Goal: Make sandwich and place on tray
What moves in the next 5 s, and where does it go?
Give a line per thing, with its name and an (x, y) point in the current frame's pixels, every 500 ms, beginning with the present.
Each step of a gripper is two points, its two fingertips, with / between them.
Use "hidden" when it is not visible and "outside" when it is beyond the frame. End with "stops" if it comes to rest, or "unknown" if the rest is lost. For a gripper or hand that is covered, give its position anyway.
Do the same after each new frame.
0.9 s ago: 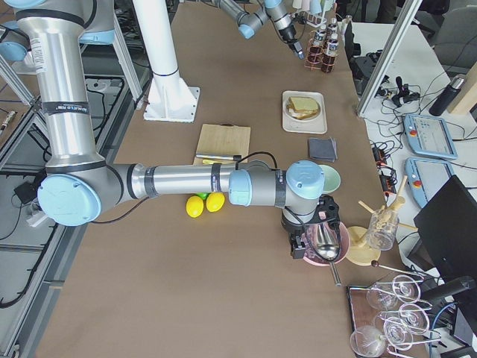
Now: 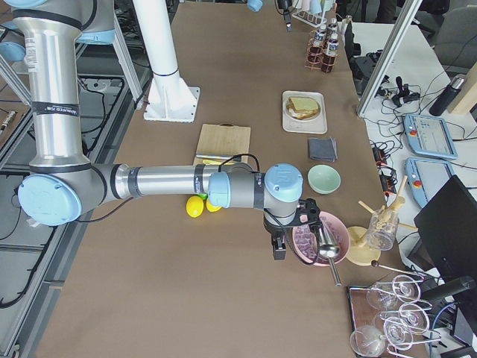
robot's left gripper: (289, 31)/(290, 34) (287, 12)/(285, 15) outside outside outside outside outside outside outside stops
robot's right gripper: (274, 227)/(278, 254) (270, 225)/(274, 252) (269, 227)/(273, 253) (267, 228)/(271, 254) (264, 232)/(267, 258) (261, 232)/(264, 258) (262, 231)/(266, 257) (261, 231)/(264, 257) (261, 228)/(264, 254) stops

